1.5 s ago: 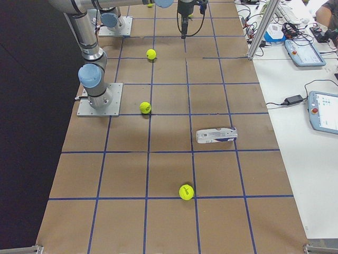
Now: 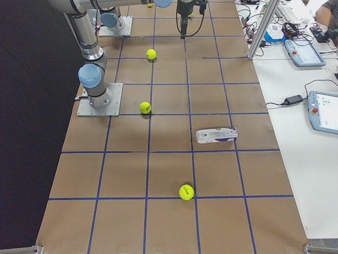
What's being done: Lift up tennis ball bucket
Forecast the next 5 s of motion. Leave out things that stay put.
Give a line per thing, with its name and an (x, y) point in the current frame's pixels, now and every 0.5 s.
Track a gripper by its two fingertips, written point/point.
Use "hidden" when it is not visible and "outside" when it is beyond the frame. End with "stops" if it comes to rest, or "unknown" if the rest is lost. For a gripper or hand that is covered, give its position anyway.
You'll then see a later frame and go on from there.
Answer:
robot's right gripper: (184, 28)/(183, 39) (184, 29)/(183, 39) (185, 29)/(184, 40) (185, 30)/(184, 41) (185, 29)/(184, 40) (185, 30)/(184, 41) (183, 33)/(181, 44) (204, 69)/(202, 81) (217, 114)/(216, 127) (218, 129)/(217, 143) (217, 127)/(217, 141)

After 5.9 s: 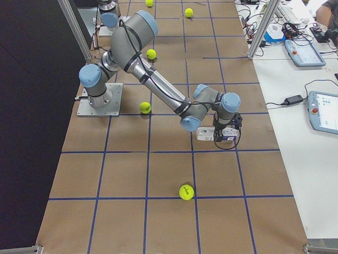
white tennis ball can: (217, 134) (217, 127) (215, 113) (207, 82) (199, 53) (190, 46) (189, 48) stops
robot's left gripper: outside outside outside outside outside outside outside outside outside (188, 5)/(189, 11) (192, 20)/(193, 23)
robot's right gripper: (214, 126)/(215, 140) (213, 127)/(214, 137) (212, 110)/(215, 117) (208, 73)/(215, 77) (196, 51)/(203, 52) (186, 44)/(194, 44) (183, 45)/(193, 46) (181, 46)/(193, 47) (183, 42)/(195, 42) (187, 42)/(201, 44) (186, 42)/(200, 46)

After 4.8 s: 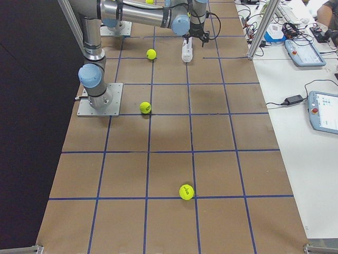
white tennis ball can: (187, 49) (187, 49) (187, 49) (187, 49) (187, 50) (187, 51) (194, 43) (201, 34) (207, 27) (207, 29) (207, 31)
robot's left gripper: (190, 14)/(191, 19) (191, 23)/(192, 24) (189, 30)/(191, 28) (187, 34)/(189, 31) (187, 41)/(188, 38) (188, 41)/(189, 40) (192, 29)/(192, 29) (202, 17)/(202, 16) (208, 17)/(209, 18) (209, 21)/(209, 22) (207, 27)/(207, 28)
robot's right gripper: (188, 43)/(202, 46) (183, 38)/(197, 43) (181, 33)/(192, 42) (178, 32)/(185, 42) (179, 30)/(183, 41) stops

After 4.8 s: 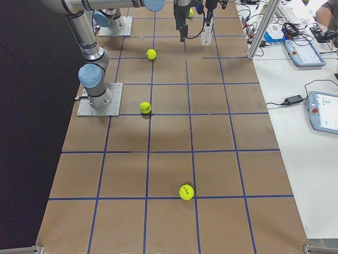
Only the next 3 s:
robot's left gripper: (208, 25)/(208, 26) (206, 28)/(206, 29) (208, 17)/(206, 24) outside/(199, 2) outside outside outside
robot's right gripper: (179, 30)/(182, 41) (178, 30)/(182, 41) (175, 28)/(176, 40) stops

